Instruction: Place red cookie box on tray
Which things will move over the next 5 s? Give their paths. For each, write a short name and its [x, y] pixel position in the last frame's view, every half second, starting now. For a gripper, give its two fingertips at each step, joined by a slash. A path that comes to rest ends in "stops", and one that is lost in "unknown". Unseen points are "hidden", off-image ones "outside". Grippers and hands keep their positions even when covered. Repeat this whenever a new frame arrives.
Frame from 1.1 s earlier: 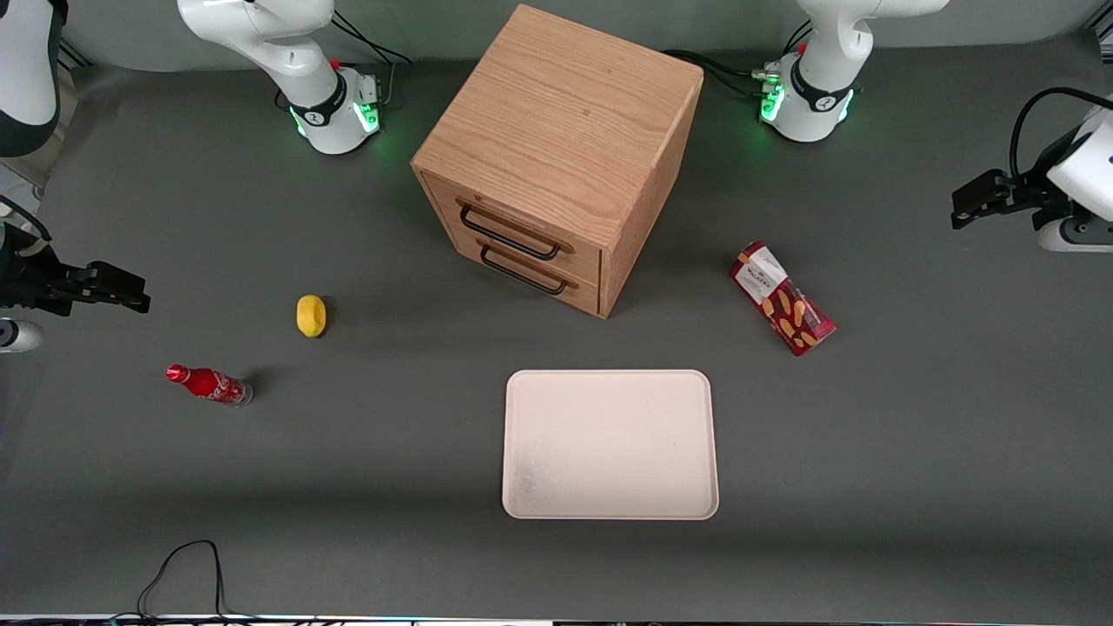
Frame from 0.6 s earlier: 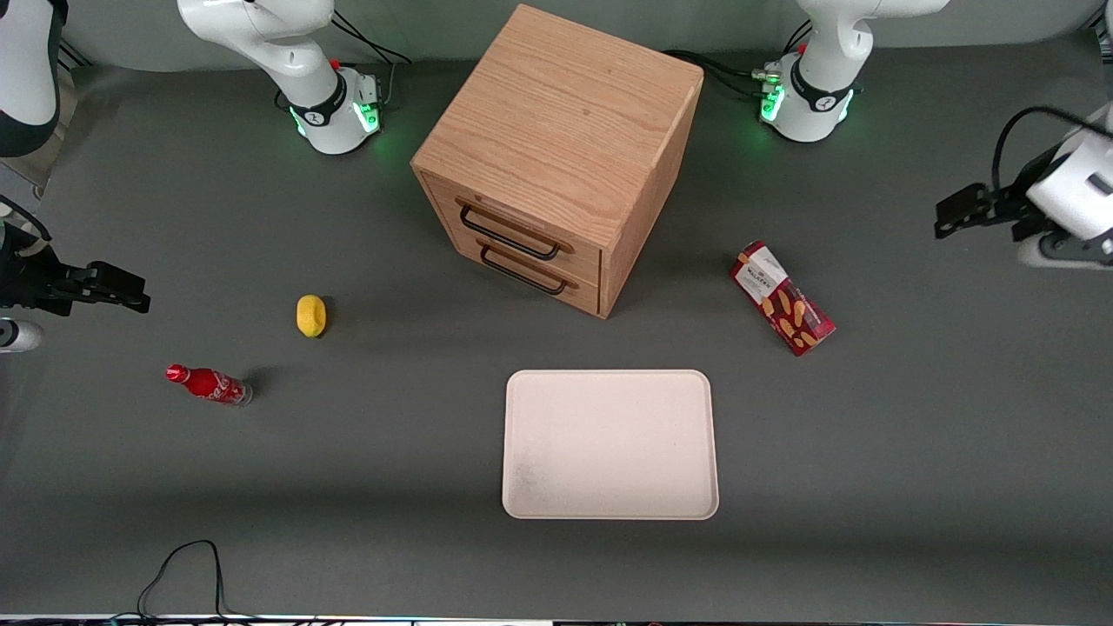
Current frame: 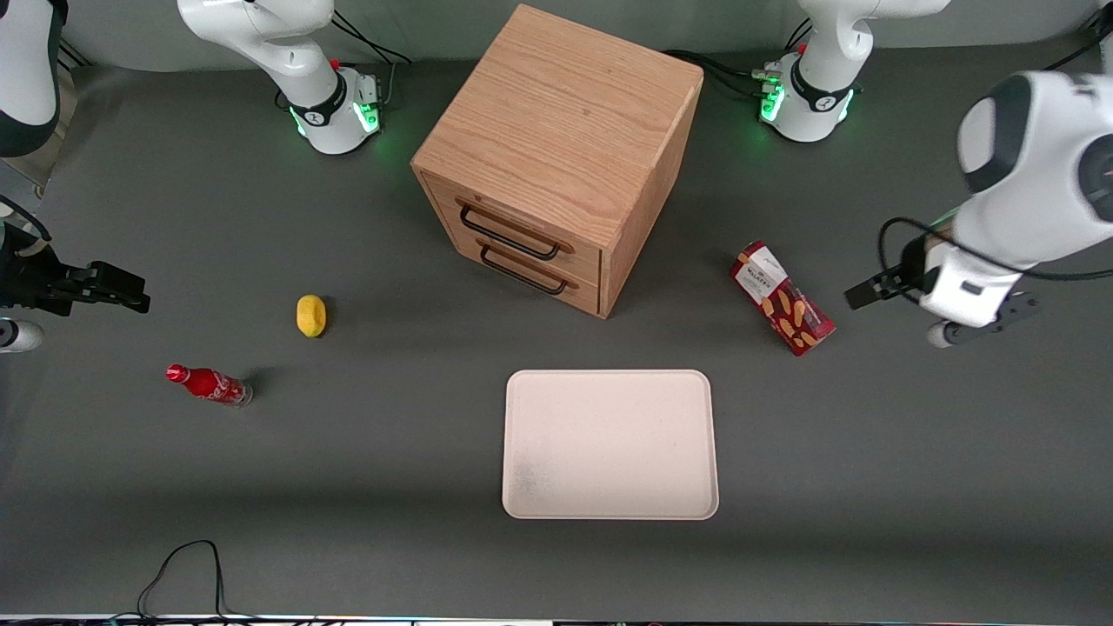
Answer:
red cookie box: [783, 299] [783, 299] [785, 303] [789, 309] [793, 314] [813, 336] [765, 377] [723, 423] [695, 438] stops
gripper: [836, 310]/[885, 284] [800, 327]/[836, 297] [781, 317]/[809, 292] [785, 308]/[788, 306] [801, 320]/[803, 319] [827, 343]/[829, 342] [767, 389]/[770, 389] [730, 438]/[732, 438] [691, 447]/[693, 447] [686, 455]/[715, 457] [731, 436]/[789, 437]

